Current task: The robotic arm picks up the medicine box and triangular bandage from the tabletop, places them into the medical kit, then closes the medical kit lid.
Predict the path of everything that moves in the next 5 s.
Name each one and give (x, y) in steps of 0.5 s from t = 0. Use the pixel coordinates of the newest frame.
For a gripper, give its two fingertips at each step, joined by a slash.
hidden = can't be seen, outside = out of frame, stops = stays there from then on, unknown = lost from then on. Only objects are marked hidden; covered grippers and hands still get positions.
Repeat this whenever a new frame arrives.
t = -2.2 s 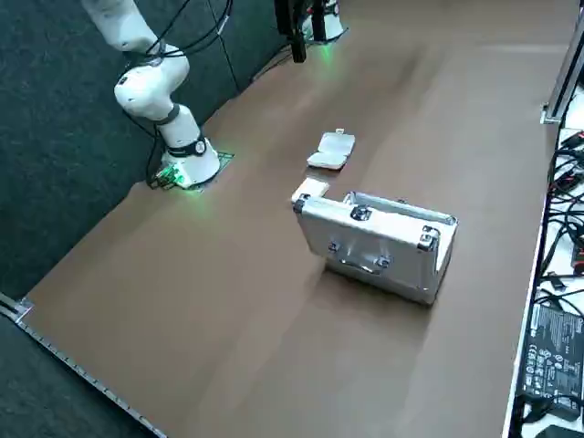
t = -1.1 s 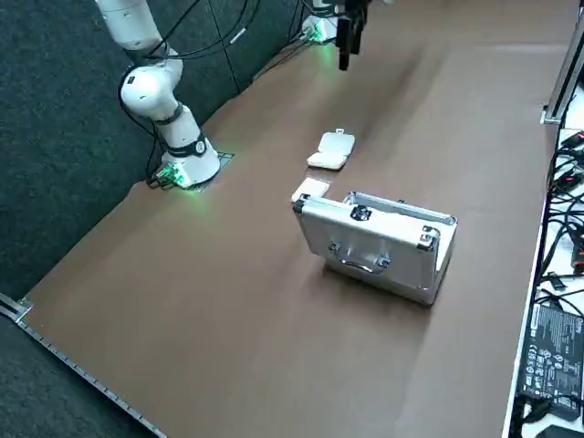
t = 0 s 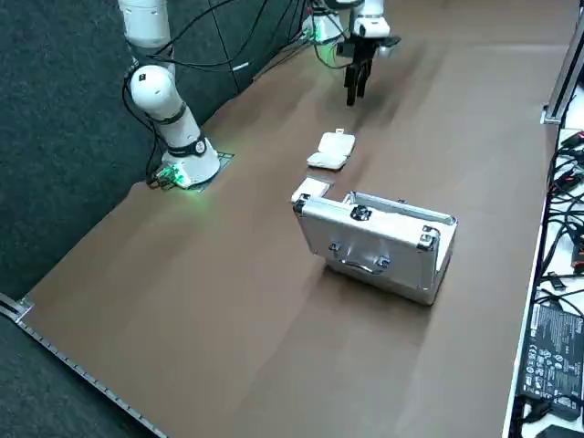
white hinged medicine box: (331, 151) (331, 151) (331, 151) (336, 148) (344, 144) (362, 132) (366, 146) (368, 165) (369, 183) (367, 195) (363, 205)
gripper: (351, 104)/(360, 97) (342, 121)/(352, 116) (338, 132)/(345, 129) (340, 133)/(340, 133) (351, 118)/(351, 118) (366, 100)/(366, 100) (376, 97)/(376, 97) (375, 121)/(376, 121) (378, 150)/(378, 151) (374, 170)/(374, 171) (370, 182)/(370, 182)

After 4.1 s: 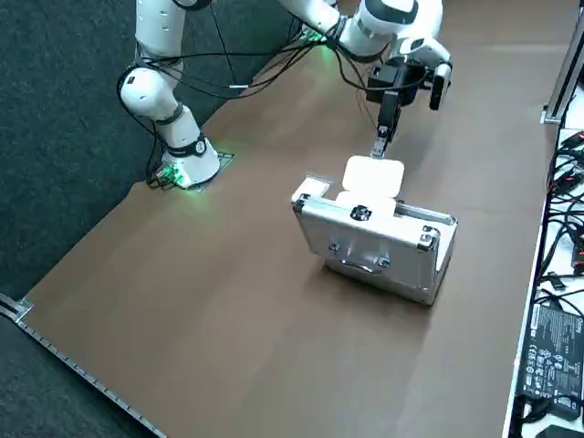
white hinged medicine box: (370, 186) (366, 196) (362, 207) (359, 217) (367, 227) stops
gripper: (377, 154)/(378, 155) (373, 172)/(373, 172) (369, 184)/(369, 185) (365, 193)/(365, 194) (366, 198)/(366, 200) (365, 200)/(366, 206) (368, 186)/(375, 202) (375, 162)/(383, 174) (369, 158)/(379, 163) (357, 156)/(367, 153) (342, 157)/(352, 156)

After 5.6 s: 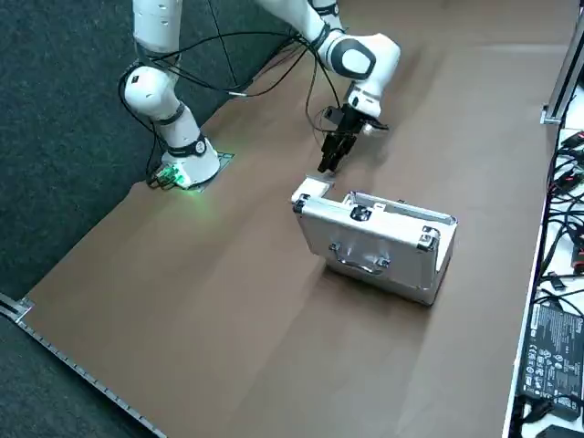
white bandage in plastic packet: (309, 190) (309, 190) (309, 190) (309, 190) (321, 182) (344, 167) (368, 164) (393, 166) (418, 169) (422, 192) (426, 216)
gripper: (322, 171)/(331, 170) (320, 175)/(326, 175) (322, 177)/(328, 177) (324, 179)/(326, 179) (327, 178)/(327, 178) (341, 159)/(341, 159) (361, 124)/(361, 124) (379, 122)/(379, 122) (410, 148)/(410, 148) (426, 181)/(426, 181) (422, 199)/(422, 199)

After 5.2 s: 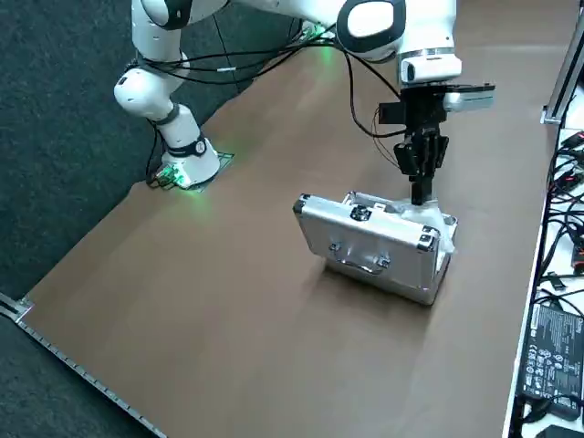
white bandage in plastic packet: (427, 224) (411, 224) hidden hidden hidden hidden hidden hidden hidden hidden hidden
gripper: (422, 199)/(422, 199) (405, 206)/(406, 206) (387, 208)/(387, 208) (385, 211)/(385, 211) (387, 216)/(387, 216) (400, 224)/(402, 224) (399, 222)/(413, 217) (390, 205)/(416, 197) (381, 179)/(401, 164) (374, 170)/(392, 157) (359, 173)/(366, 167)

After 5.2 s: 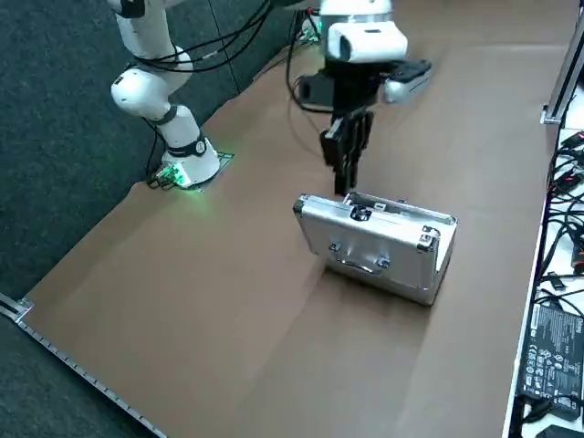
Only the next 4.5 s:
silver medical kit lid with handle: (366, 240) (371, 235) (376, 230) (381, 224) (385, 225) (389, 225) stops
gripper: (344, 190)/(348, 186) (331, 228)/(332, 228) (344, 228)/(345, 227) (370, 202)/(370, 202) (383, 172)/(384, 171) (383, 146)/(388, 138) (376, 104)/(389, 86) (362, 65)/(378, 41) (330, 56)/(350, 32) (306, 54)/(327, 30)

